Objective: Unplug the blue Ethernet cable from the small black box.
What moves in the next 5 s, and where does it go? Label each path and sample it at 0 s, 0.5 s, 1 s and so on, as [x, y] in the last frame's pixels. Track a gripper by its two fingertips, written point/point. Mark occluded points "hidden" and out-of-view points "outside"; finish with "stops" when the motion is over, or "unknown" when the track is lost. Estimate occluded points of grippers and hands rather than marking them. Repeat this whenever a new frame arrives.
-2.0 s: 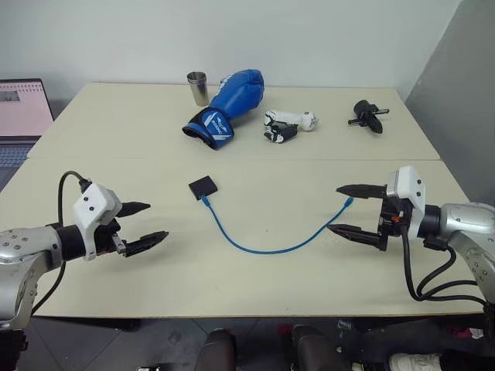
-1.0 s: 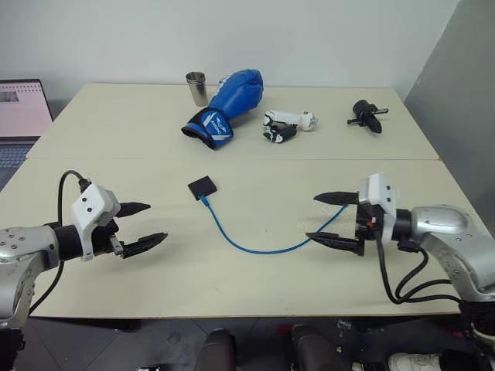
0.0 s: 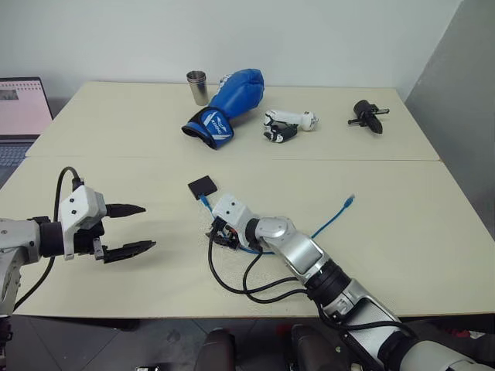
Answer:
small black box: [203, 188] [206, 192] [261, 213] [261, 213] [261, 213] [259, 202] [239, 191] [232, 192] [233, 192] [236, 195] [230, 196]
blue Ethernet cable: [275, 232] [300, 218] [349, 215] [349, 215] [349, 215] [346, 212] [330, 203] [327, 202] [327, 202] [328, 202] [323, 202]
left gripper: [146, 210]/[156, 243] [159, 213]/[168, 246] [177, 218]/[184, 250] [188, 224]/[193, 257] [196, 219]/[201, 252] [195, 214]/[204, 242] [215, 205]/[222, 220] [232, 196]/[237, 203] [233, 196]/[237, 203] [236, 199]/[240, 204] [231, 199]/[234, 205]
right gripper: [214, 222]/[207, 233] [242, 211]/[240, 214] [306, 229]/[304, 233] [279, 218]/[275, 233] [278, 216]/[273, 228] [273, 206]/[271, 213] [255, 193]/[255, 201] [249, 193]/[251, 202] [250, 192]/[251, 201] [251, 196]/[252, 220] [265, 200]/[258, 220]

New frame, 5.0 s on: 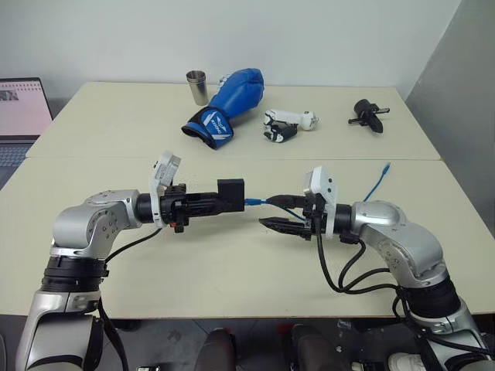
small black box: [230, 196] [233, 197] [233, 199] [233, 199] [234, 199] [234, 203] [220, 199] [215, 178] [194, 162] [167, 177] [166, 179]
blue Ethernet cable: [323, 202] [323, 205] [321, 206] [321, 209] [322, 212] [322, 213] [364, 202] [370, 201] [374, 201] stops
left gripper: [231, 199]/[234, 205] [233, 200]/[235, 206] [233, 201]/[235, 207] [233, 201]/[235, 208] [234, 202]/[236, 209] [234, 206]/[237, 213] [220, 202]/[223, 207] [214, 181]/[219, 186] [193, 165]/[199, 169] [164, 179]/[173, 182] [143, 188]/[181, 188]
right gripper: [265, 200]/[258, 220] [259, 199]/[253, 216] [252, 200]/[246, 214] [252, 202]/[247, 212] [252, 205]/[248, 210] [254, 209]/[250, 214] [319, 182]/[317, 186] [302, 175]/[290, 191] [269, 181]/[254, 209] [263, 182]/[249, 213] [263, 183]/[249, 214]

